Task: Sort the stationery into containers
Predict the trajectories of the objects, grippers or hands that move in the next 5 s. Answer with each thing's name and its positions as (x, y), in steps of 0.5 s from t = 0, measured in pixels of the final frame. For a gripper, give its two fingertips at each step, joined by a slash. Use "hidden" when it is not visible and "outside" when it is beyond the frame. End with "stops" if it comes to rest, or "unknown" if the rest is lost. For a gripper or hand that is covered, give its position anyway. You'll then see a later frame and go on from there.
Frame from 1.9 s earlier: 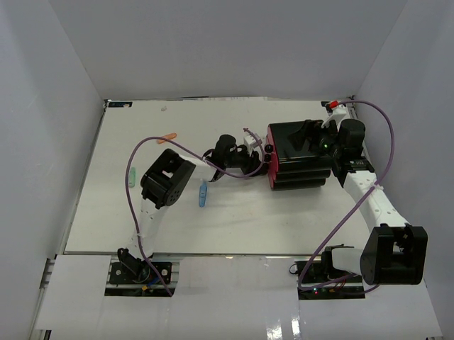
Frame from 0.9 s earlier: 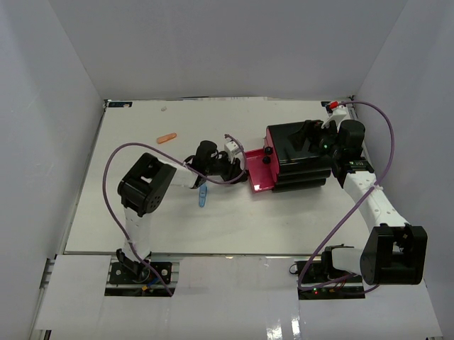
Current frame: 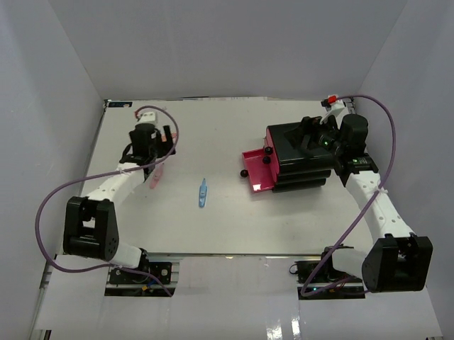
green highlighter: hidden (132, 177) (135, 178) (149, 171) (198, 164) (255, 163) (255, 175) stops
robot's left gripper: (149, 147)/(171, 144) (119, 178)/(137, 169) (126, 176)/(135, 172) (139, 169)/(144, 166) (221, 159)/(225, 156) (256, 158)/(261, 155) (242, 158)/(258, 153) (193, 131)/(212, 131) (160, 130)/(178, 135) (161, 135)/(177, 140) (166, 139)/(174, 142)
robot's right gripper: (284, 133)/(302, 129) (279, 137)/(296, 131) (280, 137)/(298, 131) (280, 136)/(298, 131) (280, 136)/(298, 130) (281, 134)/(300, 128) (282, 134)/(300, 128) (281, 137)/(299, 131) (276, 140)/(294, 132) stops

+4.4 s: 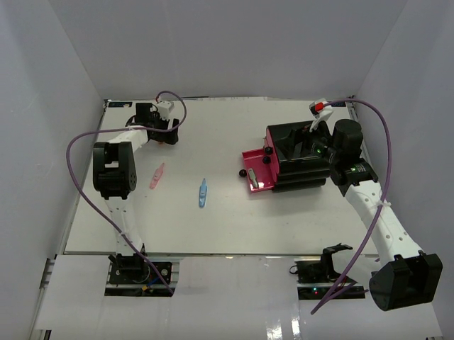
orange highlighter: (167, 139) (169, 140) (186, 148) (212, 156) (241, 164) (259, 169) stops
robot's left gripper: (161, 134)/(177, 139) (165, 137)/(174, 140) (179, 156)/(184, 156) (232, 158)/(237, 157) (252, 161)/(257, 159) (247, 163)/(262, 160) (205, 153)/(227, 150) (135, 178)/(156, 169) (142, 184)/(161, 177) (145, 186)/(161, 182) (155, 185)/(166, 183)
robot's right gripper: (275, 141)/(293, 133) (275, 142)/(292, 133) (274, 144)/(292, 135) (275, 143)/(293, 133) (278, 143)/(296, 133) (278, 142)/(297, 133) (271, 148)/(290, 137) (264, 153)/(282, 142) stops

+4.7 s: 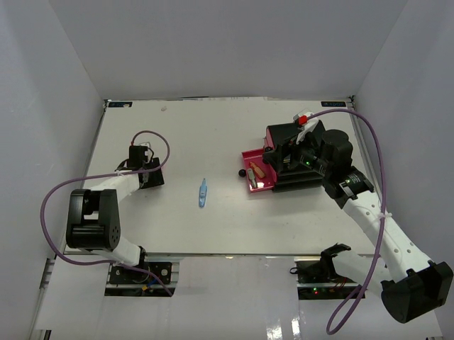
pink highlighter: hidden hidden hidden (172, 174) (198, 155) (213, 145) (216, 144) (216, 144) (215, 144) (219, 143) (230, 141)
robot's left gripper: (147, 185)/(161, 182) (156, 185)/(167, 183) (157, 185)/(163, 184) (167, 185)/(171, 184) (195, 167)/(200, 168) (206, 153)/(210, 156) (208, 155)/(211, 158) (209, 155)/(212, 158) (209, 155)/(212, 158) (208, 154)/(214, 160) (211, 157)/(221, 173)
robot's right gripper: (263, 154)/(281, 141) (263, 155)/(280, 142) (263, 155)/(281, 142) (263, 155)/(280, 142) (251, 149)/(267, 134) (226, 150)/(242, 141) (214, 147)/(228, 141) (211, 145)/(222, 141) (210, 144)/(217, 142) (213, 144)/(215, 143) (229, 140)/(230, 138)

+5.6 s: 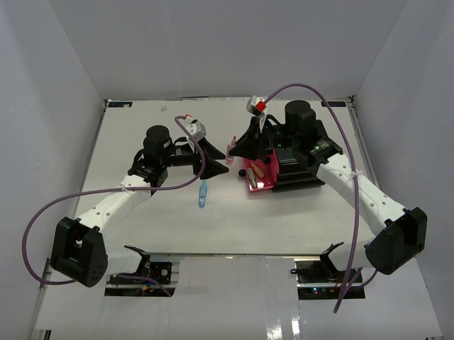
pink highlighter: (231, 152) (231, 153) (231, 153) (231, 154) (229, 157) (229, 159) (230, 162) (230, 162) (232, 158) (233, 148) (234, 146)
robot's left gripper: (226, 157)/(229, 169) (230, 160)/(230, 168) (232, 163)/(232, 168) (233, 166)/(233, 169) (230, 173)/(230, 175) (229, 177)/(230, 178) (230, 175)/(231, 177) (232, 175)/(232, 176) (234, 169)/(234, 170) (236, 158)/(236, 159) (236, 156)/(236, 158)
robot's right gripper: (229, 151)/(230, 149) (229, 153)/(229, 150) (229, 153)/(229, 151) (229, 153)/(230, 151) (228, 158)/(229, 155) (229, 155)/(230, 150) (229, 157)/(230, 152) (229, 157)/(230, 151) (230, 155)/(231, 146) (229, 166)/(230, 154) (230, 169)/(231, 157)

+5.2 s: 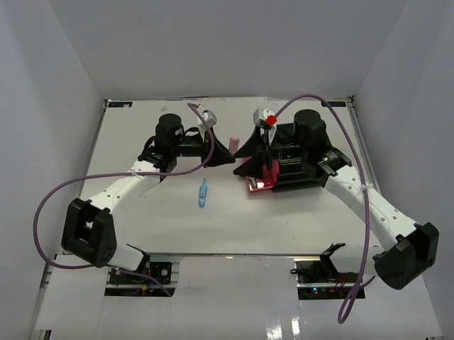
pink highlighter: (233, 147) (229, 153) (224, 154) (225, 159) (226, 161) (226, 161) (226, 161) (226, 163) stops
robot's left gripper: (235, 158)/(235, 160) (230, 160)/(231, 162) (223, 160)/(224, 162) (225, 164)/(226, 167) (227, 168)/(227, 171) stops
robot's right gripper: (233, 171)/(233, 156) (237, 161)/(243, 139) (228, 141)/(234, 123) (227, 151)/(230, 136) (226, 153)/(227, 141) (225, 155)/(226, 147) (225, 156)/(225, 153) (225, 158)/(225, 156) (226, 161)/(226, 159) stops

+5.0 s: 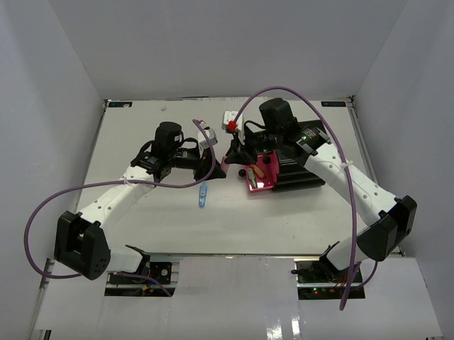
pink highlighter: (225, 166) (223, 166) (224, 178) (237, 172) (250, 171) (254, 172) stops
robot's left gripper: (226, 171)/(226, 174) (225, 171)/(226, 174) (226, 159)/(228, 173) (217, 161)/(224, 181) (189, 157)/(207, 168) (180, 157)/(200, 165) (176, 158)/(198, 165) (176, 167)/(197, 169) (179, 178)/(200, 177) (188, 190)/(207, 188) (192, 193)/(208, 192)
robot's right gripper: (225, 162)/(225, 159) (223, 161)/(223, 158) (223, 171)/(223, 169) (232, 162)/(233, 159) (246, 162)/(247, 161) (252, 168)/(254, 167) (246, 162)/(256, 155) (249, 148)/(270, 134) (268, 169)/(289, 157) (272, 174)/(293, 162) (270, 175)/(291, 163)

